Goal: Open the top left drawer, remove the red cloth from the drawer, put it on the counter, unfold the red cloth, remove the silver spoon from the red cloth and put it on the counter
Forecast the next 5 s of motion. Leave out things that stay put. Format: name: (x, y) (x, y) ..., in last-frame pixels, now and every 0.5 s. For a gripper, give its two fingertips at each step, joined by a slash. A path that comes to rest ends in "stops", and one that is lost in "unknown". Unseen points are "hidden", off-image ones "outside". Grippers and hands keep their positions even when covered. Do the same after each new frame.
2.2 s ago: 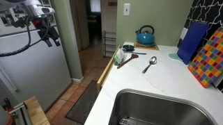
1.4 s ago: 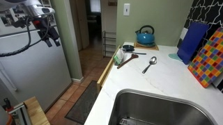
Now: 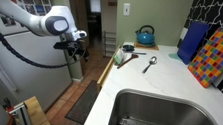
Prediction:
wooden drawer: (116, 70) (116, 70) (116, 70) (116, 70) (114, 70) (111, 71) (103, 71) (97, 71) (94, 71) stops
red cloth: hidden hidden hidden hidden hidden hidden (108, 77) (101, 76) (98, 75) stops
gripper: (87, 61)/(77, 61) (91, 68)/(81, 67) (98, 74)/(89, 73) (103, 75)/(94, 74) (103, 78)/(94, 76) (98, 77)/(90, 73) (84, 77)/(77, 72) (84, 73)/(77, 67) (85, 71)/(79, 65) (93, 73)/(89, 66) (97, 76)/(94, 70)

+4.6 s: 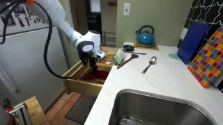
red cloth: (98, 75) (98, 75) (98, 75) (98, 75) (97, 72) (95, 69) (94, 66) (94, 66) (95, 67) (104, 67) (116, 67)
gripper: (94, 73)/(91, 67) (97, 77)/(94, 70) (97, 78)/(95, 73) (97, 76)/(97, 75) (97, 72)/(97, 71) (95, 67)/(95, 66) (90, 65)/(91, 64) (90, 66)/(90, 65) (92, 66)/(92, 66) (97, 66)/(97, 66) (111, 68)/(110, 67)

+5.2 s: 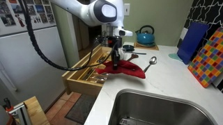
red cloth: (121, 69) (131, 75) (133, 78) stops
small silver spoon: hidden hidden hidden hidden (129, 78) (129, 78) (129, 78) (129, 78) (130, 76) (131, 72) (132, 69)
gripper: (115, 70)/(115, 69) (124, 75)/(124, 74) (129, 77)/(127, 74) (132, 72)/(128, 66) (132, 69)/(132, 63) (129, 75)/(129, 71) (130, 78)/(130, 75) (130, 80)/(130, 77) (130, 79)/(130, 79) (131, 77)/(131, 76) (133, 67)/(133, 67)

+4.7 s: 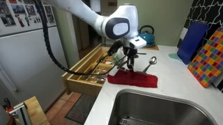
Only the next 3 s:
small silver spoon: (132, 71) (133, 67) (134, 64) stops
gripper: (132, 72)/(132, 71) (132, 66)/(133, 66) (134, 65)/(134, 65) (134, 67)/(134, 66) (136, 67)/(135, 64) (138, 54)/(135, 48) (131, 47)/(135, 41)

